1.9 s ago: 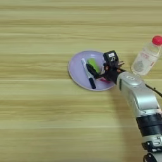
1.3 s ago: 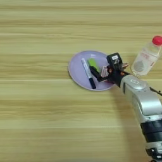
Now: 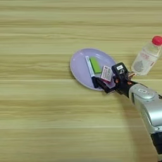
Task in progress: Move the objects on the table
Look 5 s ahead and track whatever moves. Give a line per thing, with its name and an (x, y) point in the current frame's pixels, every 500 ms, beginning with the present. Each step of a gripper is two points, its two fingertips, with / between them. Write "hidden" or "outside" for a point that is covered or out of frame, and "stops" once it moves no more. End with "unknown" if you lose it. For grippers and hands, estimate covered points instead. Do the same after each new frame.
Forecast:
purple plate: (94, 69) (94, 70) (95, 69) (95, 71) (96, 71) (100, 71) (110, 68) (106, 71) (98, 75) (93, 76) (93, 76)
white marker with black cap: (92, 72) (92, 73) (92, 71) (93, 73) (94, 75) (100, 74) (105, 72) (98, 74) (89, 78) (84, 79) (91, 77)
green eraser: (95, 65) (95, 66) (96, 65) (96, 66) (95, 67) (99, 66) (108, 64) (105, 66) (97, 70) (92, 71) (92, 71)
small red and white box: (107, 74) (107, 74) (106, 74) (107, 73) (108, 72) (111, 69) (120, 68) (117, 70) (109, 74) (104, 75) (104, 75)
black robot gripper: (96, 77)/(113, 70) (95, 76)/(113, 68) (96, 76)/(111, 69) (98, 75)/(110, 70) (101, 74)/(109, 70) (110, 72)/(114, 69) (113, 72)/(122, 68) (103, 77)/(118, 71) (94, 83)/(112, 73) (89, 84)/(107, 73) (93, 68)/(112, 58)

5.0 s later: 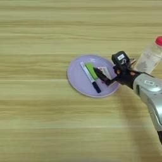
purple plate: (93, 76) (93, 76) (94, 76) (95, 76) (96, 76) (97, 77) (98, 76) (100, 76) stops
green eraser: (92, 71) (92, 71) (92, 70) (92, 69) (94, 68) (95, 68) (95, 68) (97, 68) stops
small red and white box: (104, 75) (105, 75) (105, 75) (105, 75) (106, 75) (106, 76) (104, 77) (105, 76) (110, 61) (138, 35) hidden
black robot gripper: (93, 68)/(112, 58) (94, 72)/(112, 62) (94, 76)/(112, 67) (94, 77)/(112, 68) (94, 78)/(111, 69) (95, 78)/(109, 70) (97, 78)/(107, 72) (99, 76)/(108, 71) (103, 60)/(113, 56) (130, 34)/(143, 30) outside

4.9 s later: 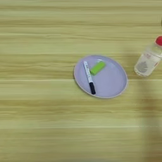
white marker with black cap: (89, 77) (89, 77) (89, 77) (89, 77) (89, 77) (89, 77) (89, 77) (89, 77) (89, 77) (90, 76) (95, 91)
green eraser: (97, 68) (97, 68) (97, 68) (97, 68) (97, 68) (97, 68) (97, 68) (97, 68) (97, 68) (99, 66) (107, 87)
black robot gripper: outside outside outside outside (158, 78)/(161, 75) (157, 74)/(161, 71) (147, 73)/(159, 70) (126, 78)/(150, 76) (110, 88)/(132, 81) (108, 95)/(128, 87) (109, 93)/(127, 86)

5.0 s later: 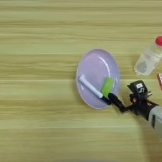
purple plate: (98, 78) (89, 91) (82, 93) (80, 92) (80, 92) (80, 92) (80, 92) (80, 91) (81, 91) (82, 90) (80, 91)
white marker with black cap: (95, 91) (90, 101) (83, 100) (81, 99) (81, 99) (81, 99) (81, 99) (81, 99) (83, 97) (85, 96) (83, 98)
green eraser: (107, 87) (101, 90) (88, 88) (84, 87) (84, 87) (84, 87) (84, 87) (84, 86) (85, 85) stops
black robot gripper: (109, 93)/(127, 86) (103, 89)/(122, 81) (90, 86)/(109, 78) (88, 83)/(106, 73) (80, 78)/(98, 68) (72, 77)/(91, 67) (69, 83)/(88, 74) (72, 90)/(92, 82) (72, 87)/(91, 81) (72, 85)/(91, 80) (77, 87)/(91, 81)

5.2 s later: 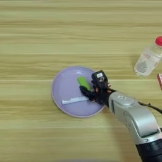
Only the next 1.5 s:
green eraser: (85, 85) (87, 84) (87, 84) (88, 83)
black robot gripper: (80, 86)/(92, 81) (83, 85)/(90, 82) (83, 85)/(90, 82) (84, 84)/(92, 81)

